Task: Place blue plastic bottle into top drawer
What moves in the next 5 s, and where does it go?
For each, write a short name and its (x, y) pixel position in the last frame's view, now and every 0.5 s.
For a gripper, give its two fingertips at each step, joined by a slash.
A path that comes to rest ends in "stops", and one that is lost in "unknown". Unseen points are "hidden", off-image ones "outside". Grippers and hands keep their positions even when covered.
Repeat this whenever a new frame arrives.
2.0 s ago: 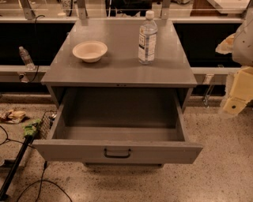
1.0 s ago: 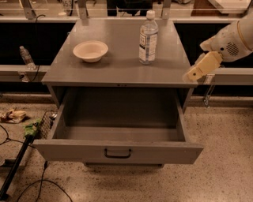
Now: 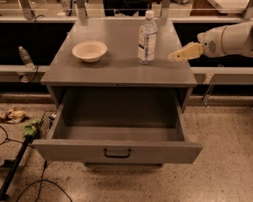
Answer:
clear plastic bottle with white cap and label: (147, 40) (147, 40) (147, 40) (147, 40) (152, 42) (158, 45) (164, 48) (162, 68) (159, 88) (156, 91) (145, 101)
robot gripper: (170, 58)/(198, 37) (155, 58)/(186, 39) (145, 56)/(174, 38) (137, 46)/(158, 32) (139, 43)/(154, 32) (147, 44)/(156, 34) (155, 45)/(159, 37) (151, 65)/(156, 56) (148, 86)/(154, 75) (144, 90)/(151, 78) (135, 99)/(142, 88)

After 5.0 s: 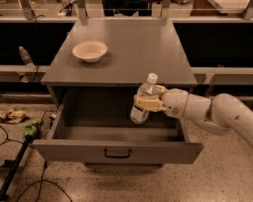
clear plastic bottle with white cap and label: (145, 101) (138, 101) (135, 105) (135, 113) (134, 122) (132, 120) stops
robot gripper: (135, 99)/(142, 88) (131, 104)/(134, 90) (129, 110)/(128, 94) (128, 119)/(127, 103) (125, 127)/(126, 111) (126, 134)/(131, 103) (134, 128)/(145, 94) (148, 115)/(156, 98) (171, 103)/(173, 99) (177, 96)/(181, 91) (170, 97)/(180, 88)

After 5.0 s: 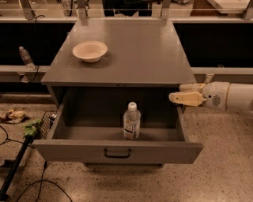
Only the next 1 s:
robot gripper: (170, 97)/(180, 88) (169, 102)/(185, 85) (169, 99)/(183, 84)

